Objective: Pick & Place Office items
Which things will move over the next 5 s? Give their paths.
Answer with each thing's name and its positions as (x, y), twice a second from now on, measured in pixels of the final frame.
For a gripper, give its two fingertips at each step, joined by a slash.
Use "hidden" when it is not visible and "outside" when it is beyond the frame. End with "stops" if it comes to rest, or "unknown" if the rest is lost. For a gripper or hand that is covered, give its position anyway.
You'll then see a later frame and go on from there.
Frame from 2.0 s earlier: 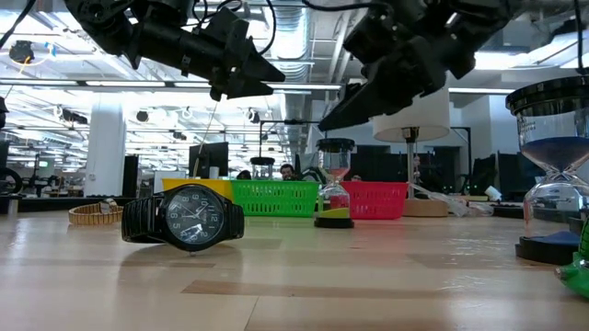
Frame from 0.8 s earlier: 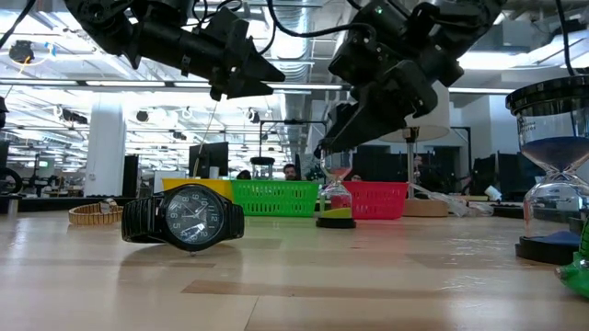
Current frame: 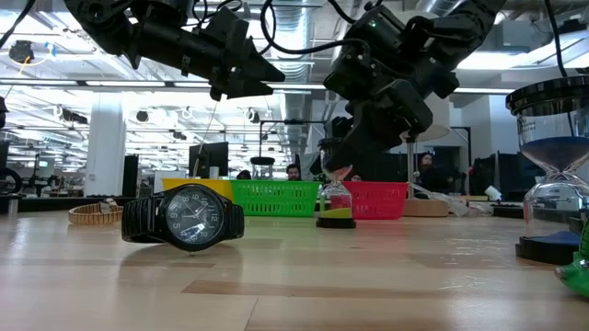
small hourglass with yellow sand: (336, 183) (332, 178) (322, 173) (315, 163) (305, 145) (305, 136) (304, 136) (299, 147) (294, 163) (291, 174) (290, 184)
robot's right gripper: (328, 168)/(313, 172) (319, 162)/(310, 168) (306, 146)/(299, 154) (298, 136)/(293, 144) (284, 116)/(283, 121) (288, 118)/(291, 121) (287, 117)/(290, 121) (279, 130)/(283, 135) (277, 139)/(283, 143) (275, 153)/(281, 156) (272, 168)/(279, 170)

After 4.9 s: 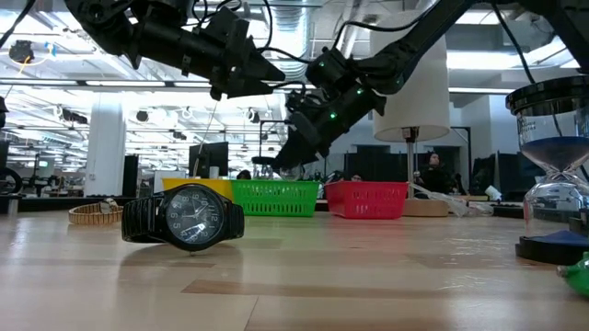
robot's right gripper: (272, 168)/(278, 170) (274, 169)/(280, 171) (275, 171)/(283, 174) (282, 174)/(289, 178) (309, 169)/(316, 171) (355, 119)/(360, 129) (466, 66)/(462, 80) outside/(506, 11) outside/(519, 8) (566, 25)/(543, 55) outside/(573, 133)

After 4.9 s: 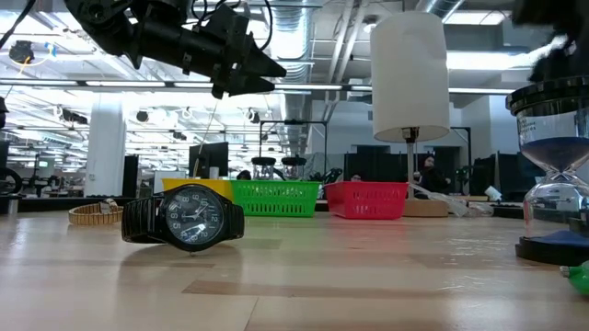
robot's left gripper: (275, 86)/(285, 74) (275, 85)/(285, 73) (275, 83)/(286, 70) (275, 83)/(286, 70) (276, 81)/(286, 68) (276, 79)/(287, 66) (293, 63)/(291, 53) (326, 42)/(323, 46) (373, 26)/(371, 40) (384, 10)/(379, 23) (383, 5)/(379, 14)
robot's right gripper: (580, 79)/(552, 108) outside outside outside outside (529, 198)/(520, 196) (405, 105)/(401, 113) (381, 69)/(378, 88) (394, 38)/(389, 64) (382, 30)/(377, 57) (373, 19)/(368, 47)

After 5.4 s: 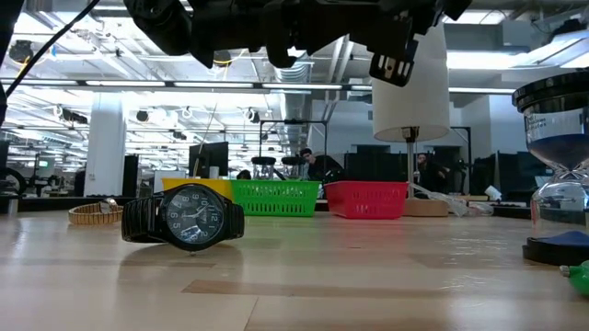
robot's left gripper: (382, 3)/(380, 11) (383, 9)/(379, 19) (382, 8)/(380, 15) (382, 6)/(380, 12) (381, 6)/(380, 10) (382, 6)/(381, 10) (381, 6)/(381, 10) (381, 8)/(380, 11) (381, 15)/(380, 18) (381, 21)/(380, 24) (380, 25)/(379, 27)
robot's right gripper: (373, 19)/(369, 46) outside/(375, 28) outside/(376, 30) (381, 1)/(375, 32) (381, 2)/(375, 33) (382, 1)/(375, 33) (381, 0)/(375, 33) (380, 3)/(375, 36) (381, 9)/(377, 41) (384, 12)/(375, 43) (383, 8)/(371, 58)

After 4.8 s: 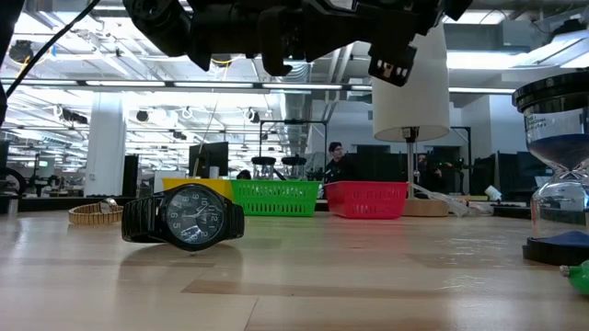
robot's left gripper: (380, 23)/(379, 26) (376, 51)/(376, 54) (329, 86)/(327, 86) (245, 89)/(246, 89) (203, 144)/(205, 144) (202, 177)/(205, 178) (207, 170)/(215, 172) (251, 123)/(256, 117) (260, 104)/(260, 95) (263, 91)/(264, 80) (264, 87)/(265, 76)
robot's right gripper: (383, 10)/(372, 54) (403, 26)/(392, 73) (430, 116)/(421, 130) (424, 91)/(423, 102) (409, 124)/(408, 129) (412, 161)/(408, 161) (406, 158)/(403, 158) (404, 156)/(402, 157) (393, 147)/(395, 151) (404, 134)/(391, 143) (550, 29)/(469, 71)

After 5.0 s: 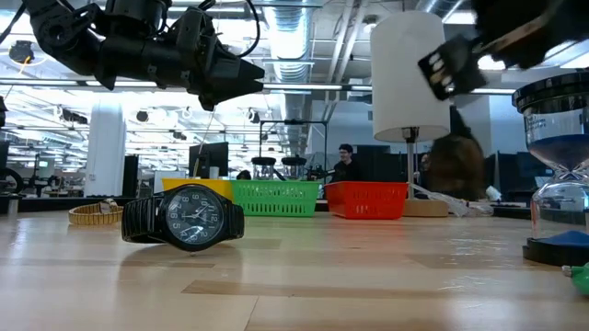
large hourglass with blue sand: (569, 170) (569, 170) (569, 170) (569, 170) (560, 171) (554, 171) (540, 172) (519, 173) (514, 173) (514, 173) (502, 174)
robot's left gripper: (264, 87)/(265, 76) (265, 78)/(266, 67) (266, 71)/(267, 58) (266, 67)/(267, 55) (266, 64)/(267, 52) (266, 62)/(267, 49) stops
robot's right gripper: (550, 29)/(469, 71) outside/(521, 39) outside/(511, 99) outside/(510, 109) outside/(493, 142) outside/(480, 133) outside/(479, 135) (564, 108)/(457, 130) (558, 100)/(453, 123) (557, 98)/(452, 121) (536, 101)/(453, 119)

